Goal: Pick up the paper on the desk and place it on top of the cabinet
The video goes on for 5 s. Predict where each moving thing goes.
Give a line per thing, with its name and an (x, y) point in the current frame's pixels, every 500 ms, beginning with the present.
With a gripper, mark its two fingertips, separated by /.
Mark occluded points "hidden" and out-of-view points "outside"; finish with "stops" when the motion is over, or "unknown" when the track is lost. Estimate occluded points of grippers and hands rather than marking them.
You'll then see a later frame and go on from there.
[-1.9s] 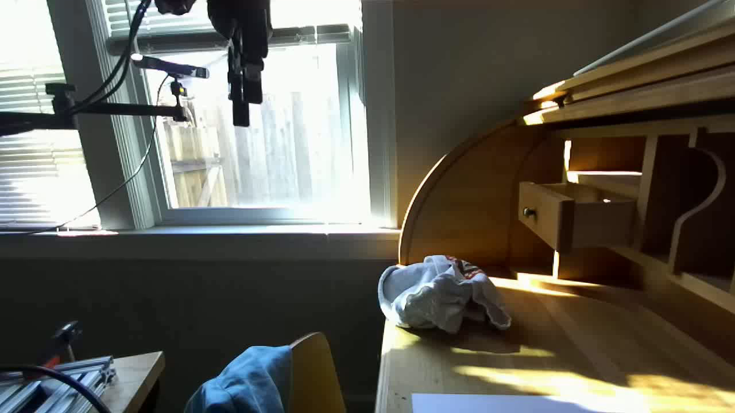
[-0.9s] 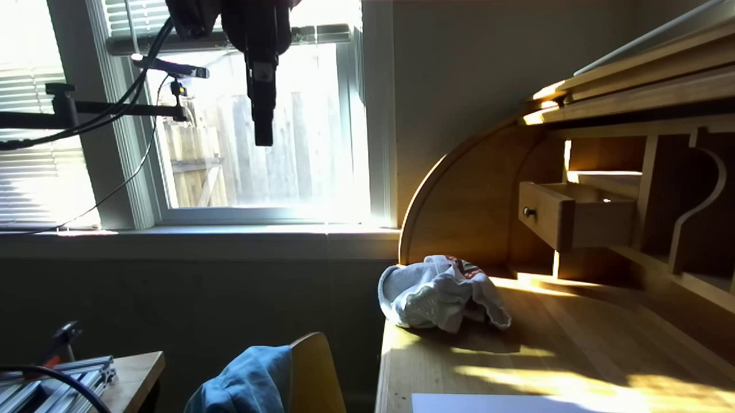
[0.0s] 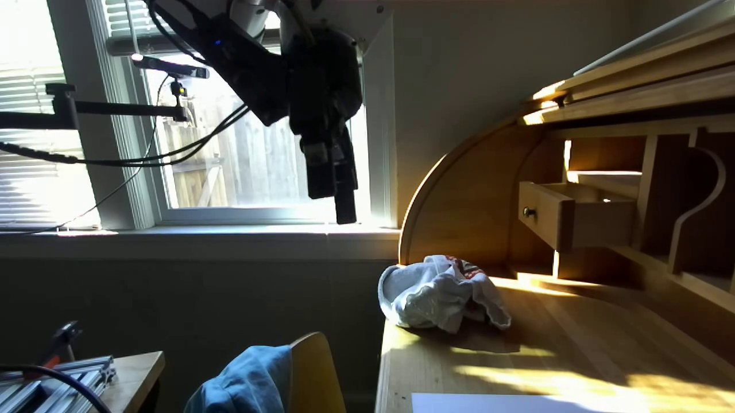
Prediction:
gripper: (326, 195)/(349, 221) (348, 241)/(367, 253) (348, 252)/(366, 261) (373, 322)/(383, 309) (402, 361)/(408, 333) (412, 378)/(421, 347) (412, 385)/(421, 353) (416, 384)/(425, 349) (415, 410)/(428, 368) outside/(424, 387) outside/(425, 387)

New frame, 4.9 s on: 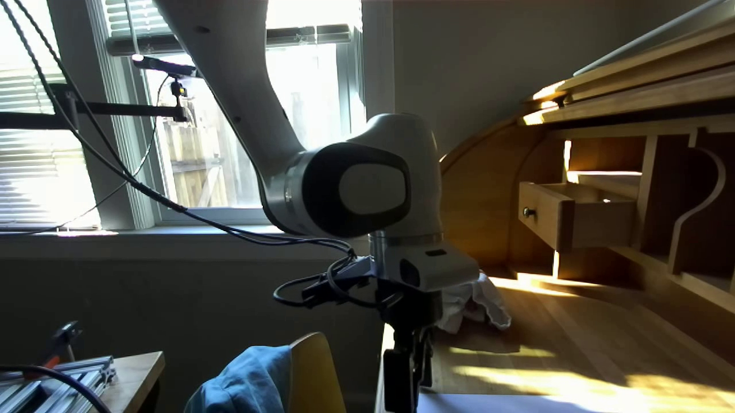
white paper sheet: (526, 405) (526, 405) (526, 405) (528, 405) (532, 405) (540, 403) (547, 402) (547, 401) (534, 396) (517, 378) (502, 357)
gripper: outside/(424, 388) outside/(429, 386) outside/(429, 389) outside/(431, 395) outside/(430, 395) outside/(429, 398) outside/(429, 400) (426, 410)/(427, 404) (408, 395)/(410, 390) (385, 347)/(387, 344) (358, 302)/(361, 300)

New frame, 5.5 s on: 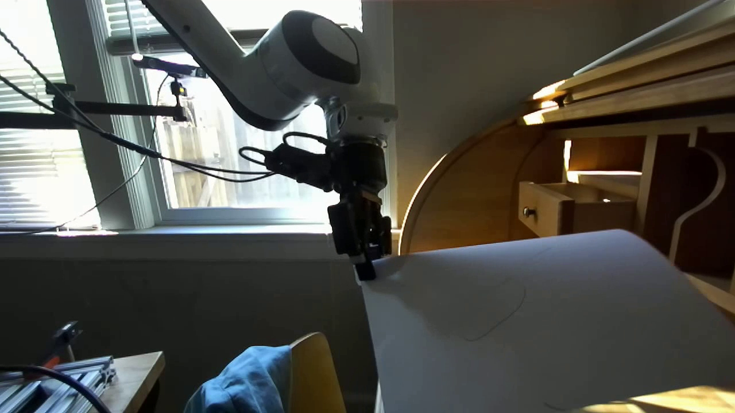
white paper sheet: (540, 332) (550, 284) (563, 229) (560, 174) (570, 132) (595, 89) (604, 55) (612, 21) (589, 4) (553, 5) (554, 8)
gripper: (370, 285)/(374, 284) (371, 274)/(376, 275) (385, 261)/(391, 263) (392, 243)/(398, 247) (411, 214)/(417, 218) (446, 151)/(449, 155) (497, 89)/(496, 95) (529, 46)/(524, 55) outside/(562, 1) outside outside

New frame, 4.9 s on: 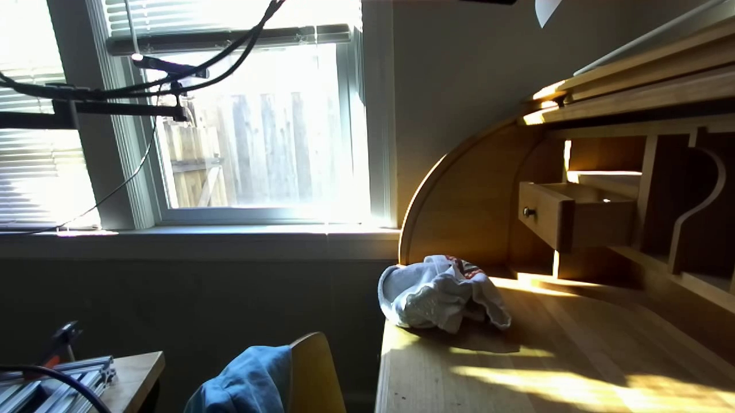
white paper sheet: (551, 7) (565, 11) (622, 14) (661, 17) (685, 17) (672, 26) stops
gripper: outside outside outside outside outside outside outside outside outside (524, 28)/(469, 98) (507, 78)/(465, 126)

